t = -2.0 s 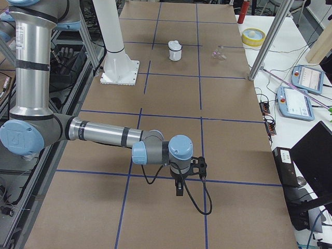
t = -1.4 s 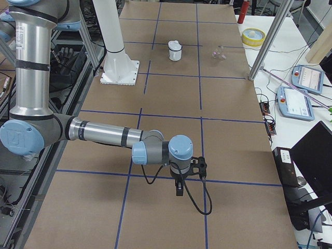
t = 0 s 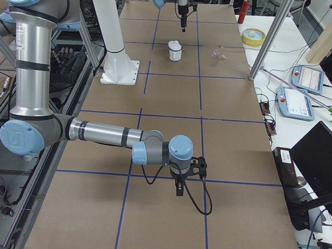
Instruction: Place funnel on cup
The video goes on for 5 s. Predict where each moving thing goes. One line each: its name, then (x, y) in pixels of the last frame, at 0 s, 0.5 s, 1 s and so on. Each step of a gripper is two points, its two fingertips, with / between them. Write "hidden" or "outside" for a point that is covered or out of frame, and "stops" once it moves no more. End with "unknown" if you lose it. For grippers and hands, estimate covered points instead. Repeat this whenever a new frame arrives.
white cup lid: (175, 45) (175, 45) (175, 45) (175, 45) (175, 45) (175, 42) (175, 36) (175, 32) (173, 39) (171, 45) (171, 46)
robot's left gripper: (185, 30)/(183, 35) (179, 39)/(178, 44) (177, 42)/(176, 47) (176, 43)/(175, 47) (176, 44)/(175, 47) (176, 42)/(176, 44) (177, 29)/(176, 30) (174, 32)/(174, 33) (171, 42)/(171, 44) stops

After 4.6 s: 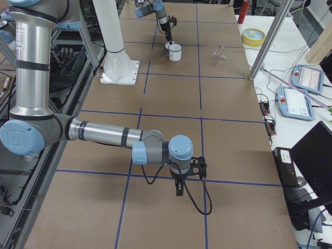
clear funnel: (218, 53) (218, 53) (218, 53) (218, 53) (218, 53) (218, 53) (218, 53) (219, 51) (217, 41) (206, 33) (187, 31)
robot's left gripper: (171, 45)/(171, 47) (172, 43)/(171, 47) (178, 36)/(178, 39) (191, 40)/(196, 39) (205, 48)/(212, 46) (213, 52)/(221, 49) (219, 51)/(224, 49) (223, 50)/(224, 50) (225, 41)/(226, 41) (210, 27)/(210, 27) (186, 28)/(186, 28)

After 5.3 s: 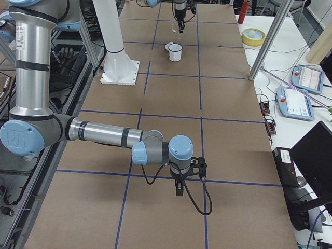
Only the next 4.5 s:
clear funnel: (177, 30) (176, 37) (175, 44) stops
robot's left gripper: (181, 36)/(181, 36) (179, 45)/(179, 46) (176, 52)/(176, 52) (175, 53)/(175, 54) (178, 46)/(178, 51) (190, 28)/(187, 33) (191, 5)/(188, 10) outside/(182, 1) stops

